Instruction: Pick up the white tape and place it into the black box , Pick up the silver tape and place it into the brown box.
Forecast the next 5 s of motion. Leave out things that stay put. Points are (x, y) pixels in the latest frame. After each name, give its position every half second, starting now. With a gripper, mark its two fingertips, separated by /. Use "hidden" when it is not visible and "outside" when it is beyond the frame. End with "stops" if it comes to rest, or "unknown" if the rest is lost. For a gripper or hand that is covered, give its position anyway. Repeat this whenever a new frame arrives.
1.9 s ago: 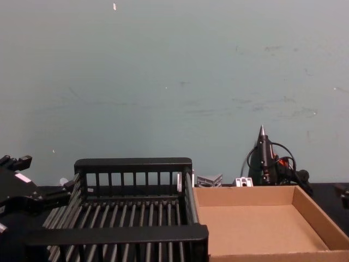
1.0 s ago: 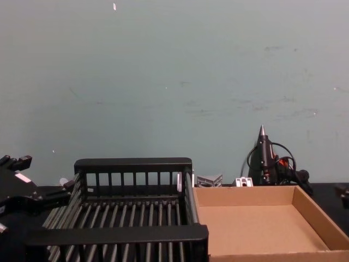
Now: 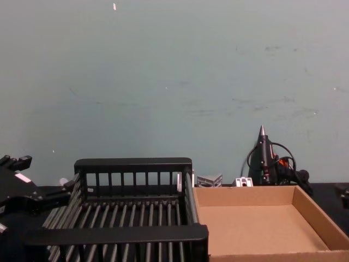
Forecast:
right gripper: (337, 190)/(348, 167) (340, 188)/(348, 166) (342, 186)/(348, 164) (344, 185)/(348, 163) outside outside outside outside outside outside outside

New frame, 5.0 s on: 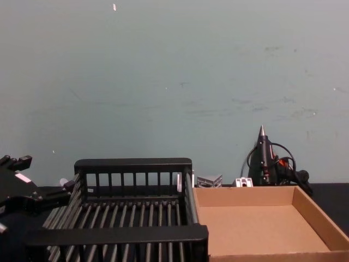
dark silver tape roll: hidden hidden hidden hidden hidden (299, 201) (238, 181) (183, 175) (149, 176) (146, 188) (143, 199)
right gripper: outside outside outside outside outside (305, 186)/(312, 180) (243, 166)/(251, 161) (188, 162)/(196, 155) (153, 162)/(163, 155) (149, 171)/(161, 162) (146, 179)/(160, 169)

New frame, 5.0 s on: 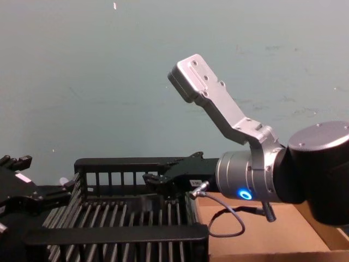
dark silver tape roll: (143, 199) (140, 208) stops
right gripper: (146, 179)/(160, 169) (136, 185)/(167, 164) (137, 181)/(173, 155) (179, 153)/(215, 132) (228, 202)/(264, 173) (278, 245)/(311, 226) outside outside outside outside outside

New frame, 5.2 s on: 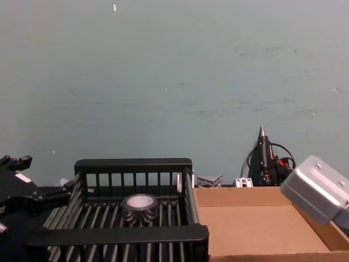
white tape roll: hidden hidden hidden hidden hidden hidden hidden hidden hidden (261, 203) (262, 215)
right gripper: outside outside outside outside outside outside (320, 261)/(327, 258) (309, 243)/(315, 240) (290, 213)/(295, 209) (274, 189)/(279, 185) (271, 196)/(282, 190)

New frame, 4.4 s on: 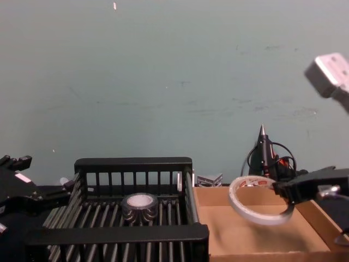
white tape roll: (261, 200) (262, 213) (262, 225) (263, 233) stops
right gripper: (274, 188)/(279, 185) (271, 194)/(282, 189) (268, 201)/(285, 193) (265, 202)/(288, 190) (261, 193)/(292, 178) (272, 183)/(308, 159) (275, 201)/(317, 176) stops

